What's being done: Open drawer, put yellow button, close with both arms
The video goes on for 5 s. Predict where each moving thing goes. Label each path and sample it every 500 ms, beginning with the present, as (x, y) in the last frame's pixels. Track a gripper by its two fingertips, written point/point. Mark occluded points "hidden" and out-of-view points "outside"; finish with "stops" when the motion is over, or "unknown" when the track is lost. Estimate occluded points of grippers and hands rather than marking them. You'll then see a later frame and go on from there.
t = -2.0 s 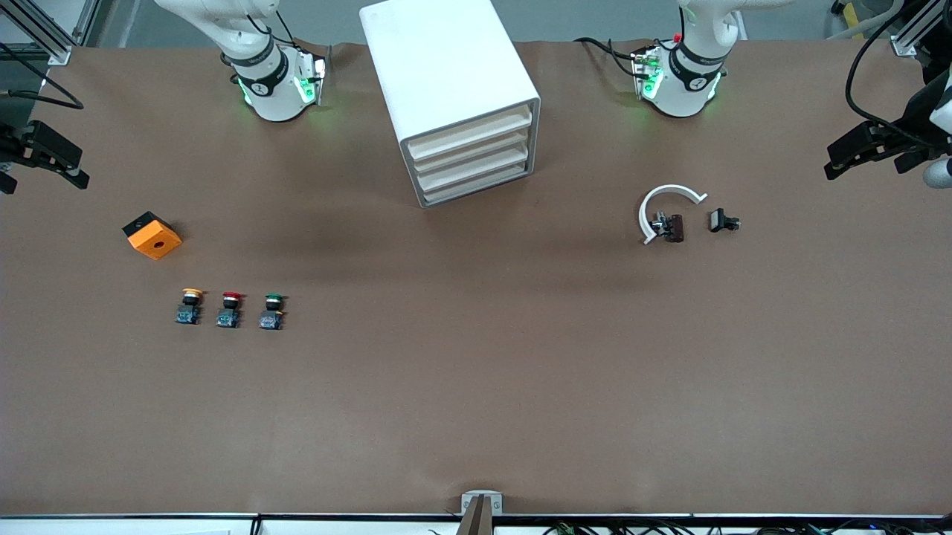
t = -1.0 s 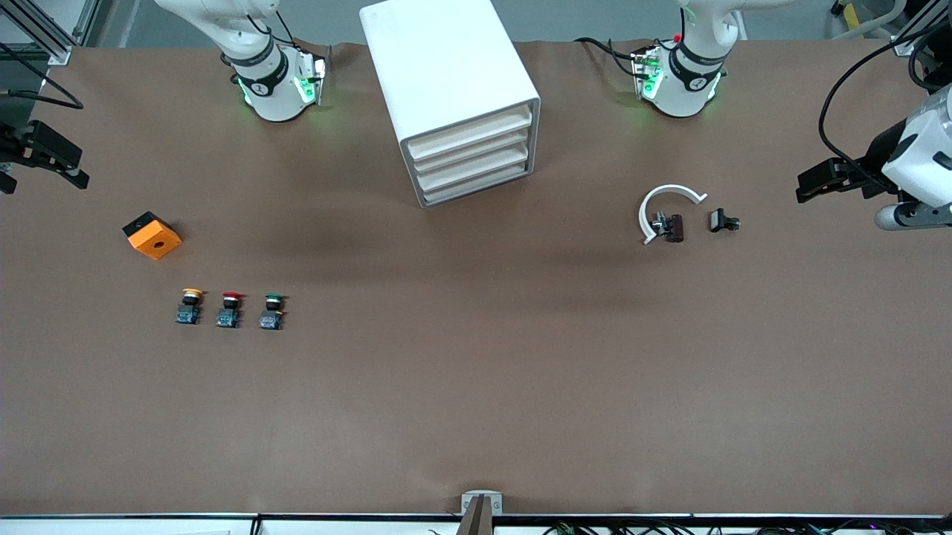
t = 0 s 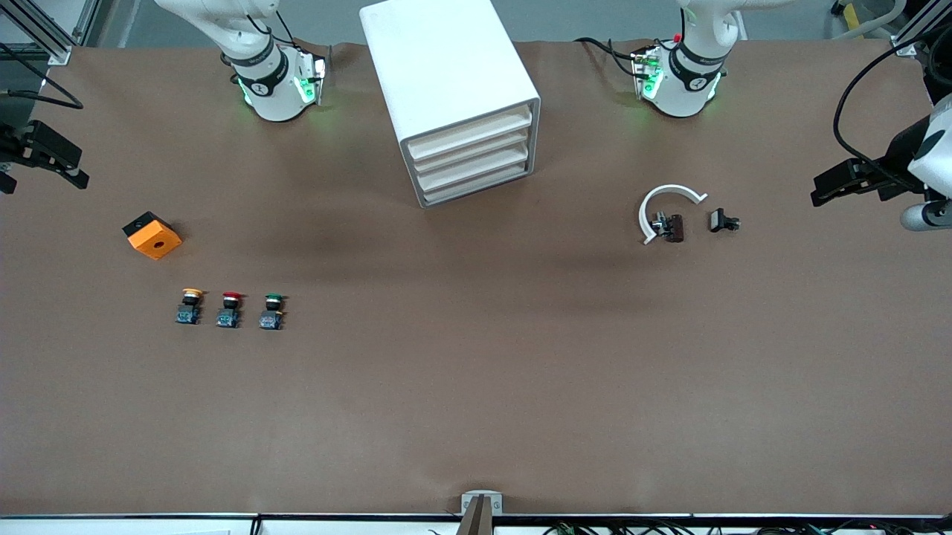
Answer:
yellow push button: (189, 306) (189, 306) (189, 306) (189, 306) (189, 306) (189, 306) (189, 306) (189, 306) (189, 295) (188, 266) (188, 236)
white drawer: (461, 98) (461, 98) (461, 98) (461, 98) (461, 98) (461, 98) (461, 98) (461, 98) (464, 106) (470, 126) (477, 147)
robot's left gripper: (815, 201)/(877, 195) (761, 208)/(819, 202) (688, 261)/(735, 246) (610, 278)/(638, 242) (571, 266)/(577, 223) (526, 208)/(529, 170) (487, 173)/(486, 151) (473, 147)/(471, 130) (471, 134)/(470, 131) (491, 173)/(491, 170) (500, 196)/(499, 181)
robot's right gripper: (16, 188)/(84, 184) (16, 188)/(83, 184) (7, 204)/(77, 202) (55, 266)/(108, 263) (111, 309)/(157, 305) (141, 316)/(182, 313) (161, 317)/(200, 313) (176, 313)/(202, 311) (180, 313)/(197, 312) (161, 305)/(179, 303) (159, 266)/(179, 267)

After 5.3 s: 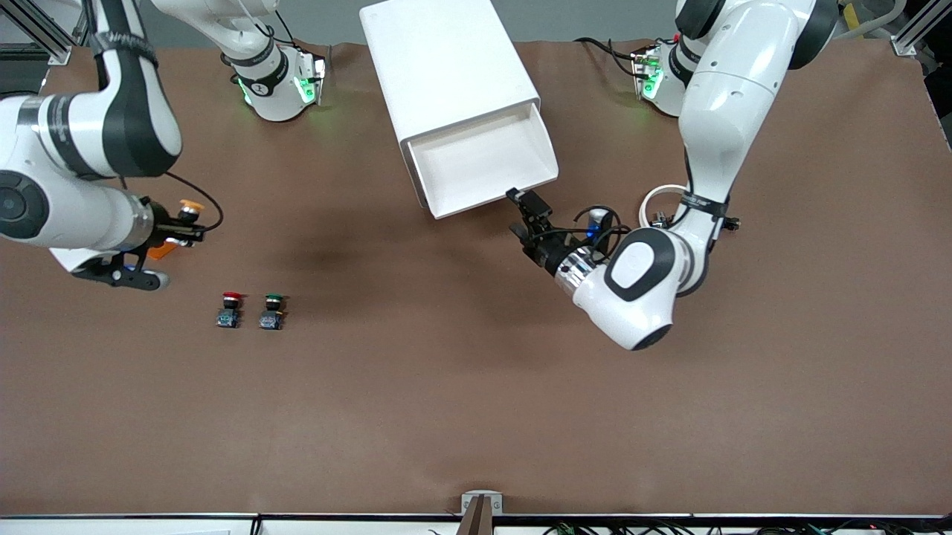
yellow push button: (187, 218) (271, 170) (386, 136) (444, 149) (460, 159) (475, 168) (484, 174) (483, 174) (482, 174) (478, 167) (473, 156)
white drawer: (480, 159) (480, 159) (480, 159) (480, 159) (480, 159) (480, 159) (480, 159) (480, 159) (480, 159) (478, 152) (470, 128)
robot's left gripper: (511, 221)/(508, 191) (566, 264)/(567, 222) (630, 285)/(639, 236) (653, 299)/(675, 254) (666, 300)/(700, 263) (657, 298)/(697, 270) (620, 284)/(660, 262) (576, 267)/(620, 252) (520, 243)/(564, 234) (485, 211)/(527, 203) (470, 181)/(512, 171)
robot's right gripper: (177, 228)/(198, 232) (249, 180)/(271, 190) (374, 132)/(391, 148) (443, 154)/(454, 171) (466, 162)/(477, 179) (473, 165)/(483, 180) (471, 158)/(488, 184) (455, 133)/(481, 171) (364, 94)/(403, 132) (205, 107)/(254, 128) (105, 151)/(156, 160)

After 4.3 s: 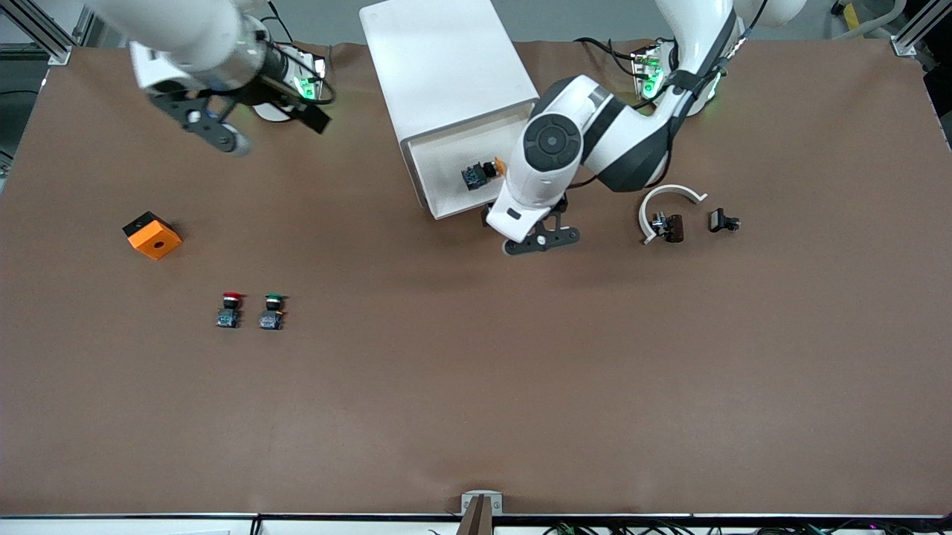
white drawer: (480, 159) (475, 143) (463, 105) stops
robot's left gripper: (496, 223)/(540, 215) (476, 196)/(518, 187) (462, 162)/(503, 152) (458, 148)/(498, 137) (458, 151)/(498, 140) (531, 245)/(573, 225) (625, 296)/(668, 271) (715, 271)/(765, 248) (760, 220)/(818, 204) (805, 179)/(866, 172) (793, 170)/(855, 165)
robot's right gripper: (270, 94)/(318, 124) (132, 134)/(181, 148) (105, 154)/(156, 160) (98, 138)/(151, 145) (84, 145)/(139, 152) (58, 137)/(117, 145) (61, 142)/(120, 149) (69, 145)/(128, 151) (59, 144)/(117, 151) stops

